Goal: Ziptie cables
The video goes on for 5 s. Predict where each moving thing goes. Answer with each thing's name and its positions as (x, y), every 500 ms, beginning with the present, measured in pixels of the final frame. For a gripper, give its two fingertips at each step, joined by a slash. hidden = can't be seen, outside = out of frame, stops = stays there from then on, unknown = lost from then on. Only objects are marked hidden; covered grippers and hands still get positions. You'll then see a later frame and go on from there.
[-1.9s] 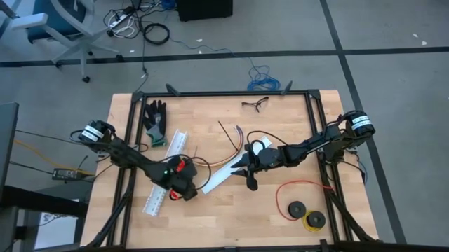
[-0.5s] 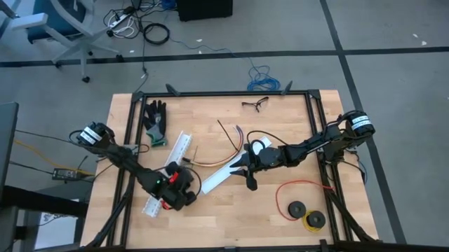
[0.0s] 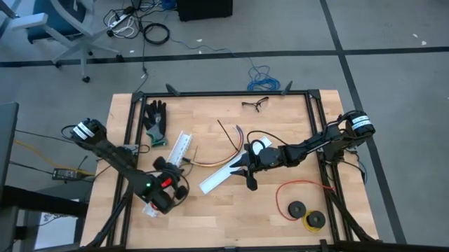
black zip tie: (192, 165) (192, 165) (192, 165) (192, 165) (192, 165) (192, 165) (192, 165) (192, 167) (191, 165) (195, 152) (197, 146)
robot's left gripper: (184, 170)/(184, 170) (182, 169)/(182, 169) (189, 174)/(189, 174) (188, 175)/(189, 178) (188, 173)/(189, 176) (185, 173)/(186, 176) (187, 174)/(187, 174) (192, 175)/(192, 175) (196, 167)/(196, 167) (193, 158)/(193, 158) (196, 157)/(196, 157)
robot's right gripper: (230, 173)/(230, 168) (230, 173)/(230, 168) (230, 173)/(230, 168) (230, 173)/(230, 168) (230, 173)/(230, 168) (230, 173)/(230, 168) (230, 173)/(230, 168) (230, 173)/(230, 168) (230, 174)/(229, 169) (223, 169)/(224, 165) (205, 152)/(206, 149)

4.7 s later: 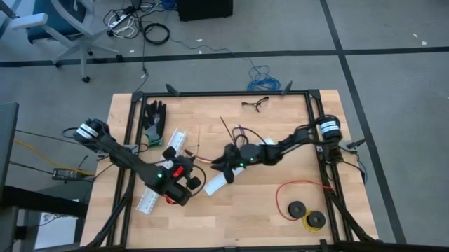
black zip tie: (198, 146) (196, 146) (196, 147) (201, 148) (201, 143) (203, 149) (207, 142) (209, 139) (209, 145) (205, 143) (203, 147)
robot's left gripper: (195, 157)/(195, 157) (196, 156)/(196, 156) (196, 155)/(196, 155) (200, 156)/(200, 156) (196, 155)/(198, 157) (184, 154)/(187, 156) (180, 154)/(182, 156) (196, 147)/(197, 149) (196, 142)/(196, 145) stops
robot's right gripper: (210, 167)/(211, 163) (201, 147)/(202, 144) (196, 142)/(197, 139) (197, 137)/(198, 136) (198, 140)/(198, 140) (198, 148)/(198, 148) (200, 140)/(200, 140) (203, 134)/(203, 134) (202, 145)/(202, 145) (200, 143)/(200, 143) (201, 147)/(201, 147)

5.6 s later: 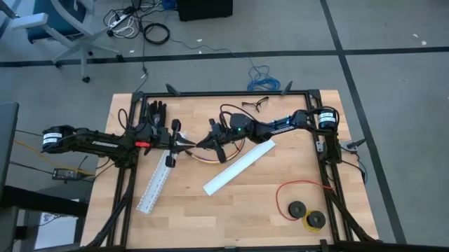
black zip tie: (199, 147) (198, 142) (203, 126) (206, 122) (206, 119) (207, 117) (208, 118) (208, 118) (206, 120) (205, 121) (200, 127)
robot's left gripper: (195, 144)/(195, 146) (195, 137)/(195, 140) (193, 125)/(194, 127) (204, 121)/(204, 123) (204, 113)/(205, 114) (204, 115)/(205, 117) (200, 114)/(201, 115) (201, 114)/(205, 117) (202, 111)/(205, 115) (204, 114)/(204, 114) (199, 117)/(199, 118)
robot's right gripper: (197, 145)/(197, 145) (195, 141)/(195, 141) (199, 124)/(199, 124) (204, 119)/(204, 119) (204, 117)/(204, 117) (208, 116)/(208, 116) (209, 116)/(209, 116) (209, 115)/(209, 115) (207, 117)/(207, 117) (204, 121)/(204, 121) (203, 128)/(206, 123)

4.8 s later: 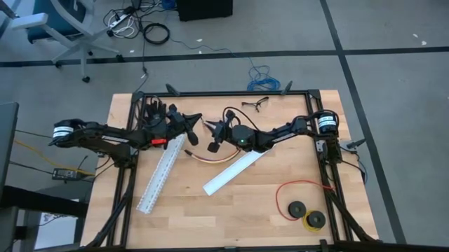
multicoloured cable bundle: (223, 151) (223, 151) (223, 151) (223, 151) (223, 150) (228, 147) (236, 143) (241, 140) (244, 137) (241, 137) (240, 138)
black zip tie: (203, 122) (196, 135) (189, 148) (185, 159) (183, 167) (188, 169) (196, 169) (206, 141) (209, 134) stops
black zip tie: (230, 134) (230, 134) (230, 134) (230, 134) (229, 135) (233, 134) (242, 132) (248, 123) (254, 122) (251, 122) (247, 122)
robot's left gripper: (202, 114)/(202, 114) (198, 124)/(198, 124) (188, 150)/(188, 150) (182, 162)/(182, 162) (181, 164)/(181, 164) (184, 170)/(184, 170) (195, 165)/(195, 165) (206, 144)/(206, 144) (209, 144)/(209, 144) (212, 139)/(212, 140) (216, 126)/(216, 126)
robot's right gripper: (205, 123)/(206, 122) (203, 147)/(204, 141) (200, 154)/(200, 150) (193, 161)/(194, 156) (196, 162)/(197, 157) (202, 156)/(202, 155) (217, 153)/(217, 153) (225, 149)/(225, 149) (230, 145)/(230, 145) (224, 148)/(224, 148) (225, 149)/(225, 149)

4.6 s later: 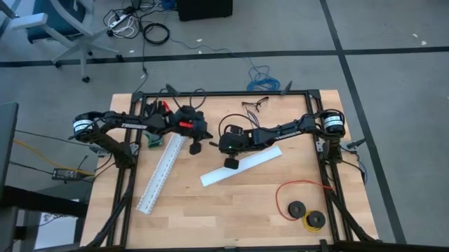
black zip tie: (209, 134) (209, 134) (209, 133) (211, 133) (213, 134) (215, 134) (215, 140) (213, 152) (215, 158) (214, 158) (220, 160)
black zip tie: (250, 122) (247, 122) (243, 123) (245, 122) (247, 120) (249, 119) (248, 120) (245, 121) (243, 123) (239, 121) (237, 121)
robot's left gripper: (212, 137)/(212, 137) (215, 125)/(215, 125) (209, 117)/(209, 117) (210, 118)/(210, 118) (211, 120)/(211, 120) (213, 124)/(215, 126) (214, 128)/(218, 132) (202, 135)/(205, 141) (208, 151)/(208, 158) (213, 151)/(212, 157) (218, 154)/(217, 160)
robot's right gripper: (224, 148)/(224, 148) (227, 150)/(227, 150) (217, 150)/(217, 150) (219, 134)/(219, 134) (219, 131)/(219, 131) (218, 135)/(218, 135) (217, 137)/(217, 137) (219, 149)/(219, 149) (219, 153)/(219, 153) stops

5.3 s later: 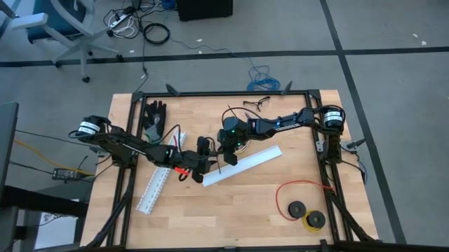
black zip tie: (217, 160) (221, 160) (220, 156) (220, 153) (220, 152) (220, 153) (213, 153) (206, 152) (198, 151) stops
robot's left gripper: (218, 155)/(217, 161) (220, 152)/(219, 158) (218, 152)/(216, 156) (220, 149)/(217, 151) (223, 148)/(223, 148) (223, 155)/(223, 155) (220, 156)/(220, 156) (217, 152)/(217, 152) (208, 147)/(208, 147) stops

